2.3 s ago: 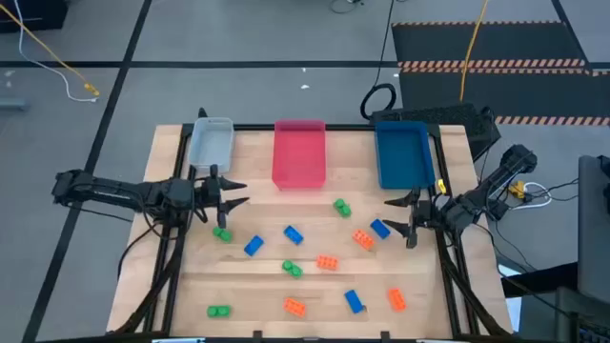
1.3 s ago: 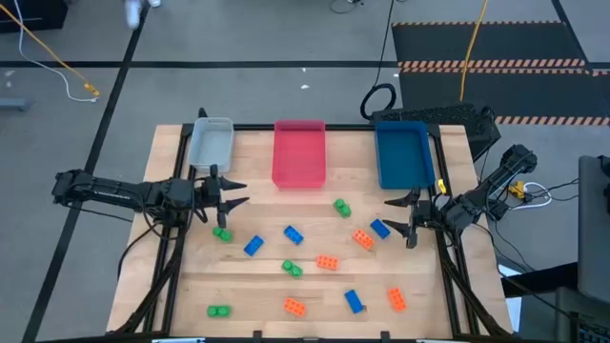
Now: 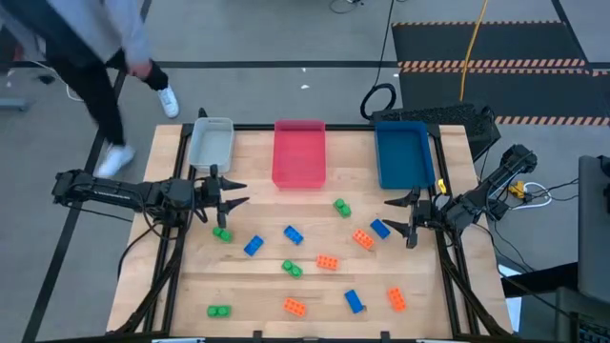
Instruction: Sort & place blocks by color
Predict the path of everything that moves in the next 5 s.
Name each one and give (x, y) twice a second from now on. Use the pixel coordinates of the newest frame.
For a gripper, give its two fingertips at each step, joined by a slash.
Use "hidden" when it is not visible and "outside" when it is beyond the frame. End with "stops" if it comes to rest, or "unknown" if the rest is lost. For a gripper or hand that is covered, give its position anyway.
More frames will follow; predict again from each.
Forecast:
robot's right gripper: (382, 222)/(385, 205) (384, 219)/(386, 203) (385, 218)/(385, 204) (385, 218)/(385, 204) (385, 212)/(387, 198) (388, 204)/(392, 187) (374, 201)/(381, 183) (363, 211)/(369, 195) (377, 220)/(385, 206) (380, 232)/(389, 219) (380, 235)/(389, 222)

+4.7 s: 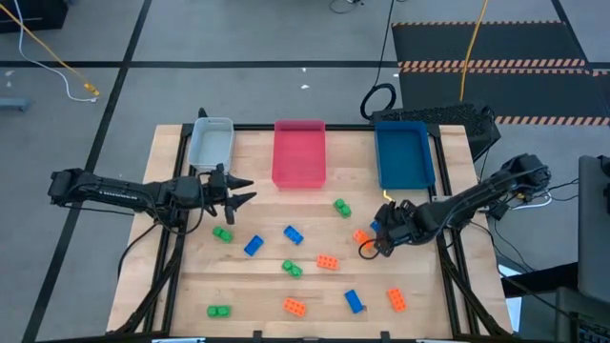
blue block: (380, 229) (380, 229) (380, 228) (381, 205) (383, 183) hidden hidden hidden (400, 169) stops
robot's right gripper: (379, 234)/(387, 221) (379, 236)/(387, 223) (383, 233)/(391, 222) (384, 232)/(387, 225) (375, 200)/(379, 193) (400, 166)/(406, 161) (406, 165)/(413, 161) (404, 165)/(414, 158) (398, 162)/(410, 155) (380, 165)/(390, 155) (346, 195)/(351, 183)

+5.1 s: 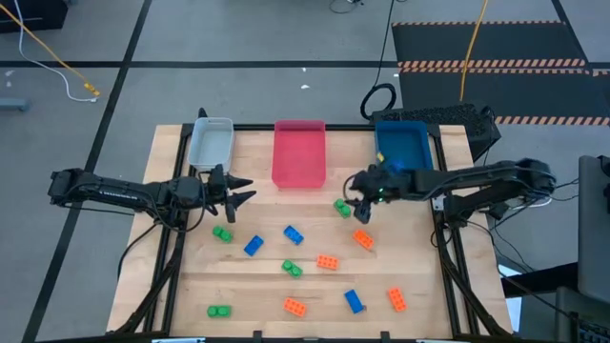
green block: (342, 208) (342, 208) (342, 208) (342, 207) (338, 200) (316, 168) (304, 158) (303, 158) (302, 166) stops
robot's right gripper: (344, 201)/(348, 189) (341, 214)/(346, 202) (342, 211)/(347, 200) (342, 210)/(345, 204) (339, 205)/(342, 198) (315, 173)/(318, 166) (301, 161)/(304, 154) (303, 163)/(306, 156) (301, 167)/(306, 155) (300, 163)/(306, 148) (319, 174)/(325, 156)

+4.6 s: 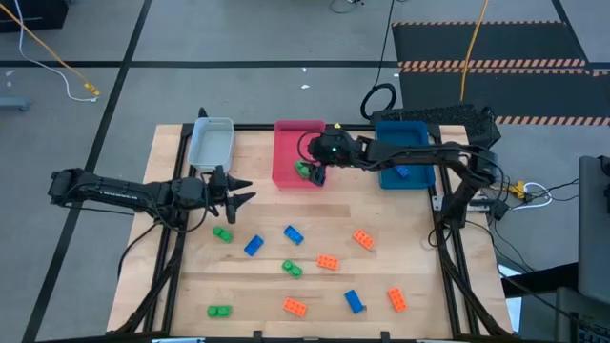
robot's left gripper: (253, 184)/(256, 194) (253, 184)/(256, 194) (253, 184)/(257, 193) (254, 186)/(256, 196) (250, 192)/(255, 202) (231, 217)/(233, 228) (251, 230)/(254, 247) (280, 231)/(278, 256) (298, 228)/(297, 252) (319, 235)/(316, 259) (326, 246)/(323, 268)
robot's right gripper: (301, 163)/(307, 147) (324, 178)/(329, 161) (321, 202)/(324, 185) (323, 211)/(326, 193) (326, 203)/(329, 185) (334, 207)/(337, 190) (338, 201)/(341, 183) (349, 191)/(355, 173) (355, 184)/(362, 167) (363, 180)/(370, 163) (364, 183)/(370, 166)

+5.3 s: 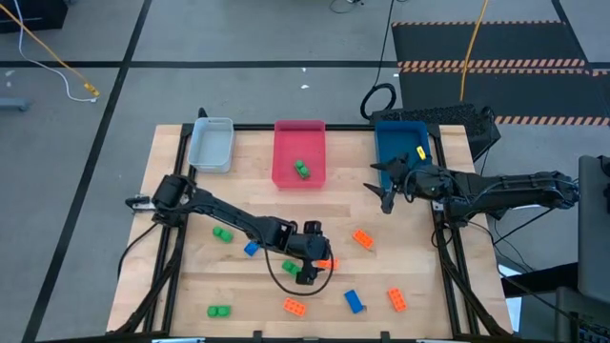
orange block: (327, 262) (327, 262) (328, 257) (313, 207) hidden hidden (213, 147) (208, 147) stops
robot's left gripper: (326, 248)/(323, 269) (326, 249)/(324, 269) (326, 254)/(325, 263) (314, 207)/(316, 216) (256, 131)/(262, 138) (214, 129)/(221, 133) (204, 138)/(219, 145) (234, 130)/(246, 139) (284, 136)/(290, 148) (299, 175)/(301, 188) (317, 197)/(318, 210)

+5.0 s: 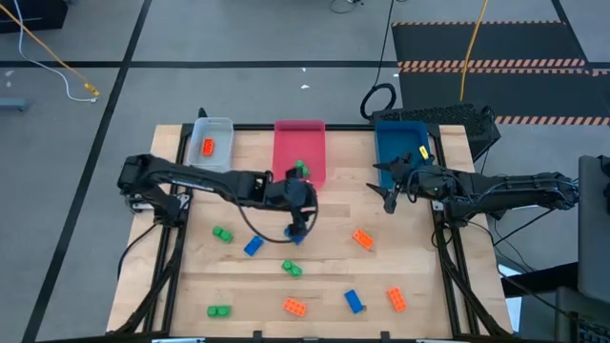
blue block: (294, 234) (294, 234) (294, 234) (294, 234) (294, 234) (294, 234) (294, 234) (294, 234) (293, 227) (311, 208) (379, 149)
robot's left gripper: (317, 197)/(318, 210) (303, 198)/(305, 211) (310, 205)/(312, 218) (299, 199)/(302, 212) (291, 199)/(294, 211) (278, 192)/(281, 205) (277, 189)/(280, 202) (279, 192)/(282, 205) stops
robot's right gripper: (367, 183)/(373, 166) (363, 188)/(368, 171) (349, 200)/(353, 183) (338, 210)/(341, 192) (315, 224)/(317, 205) (298, 234)/(301, 216) (292, 241)/(295, 224) (293, 244)/(296, 228) (298, 231)/(300, 221) (316, 212)/(318, 204) (380, 158)/(386, 152)

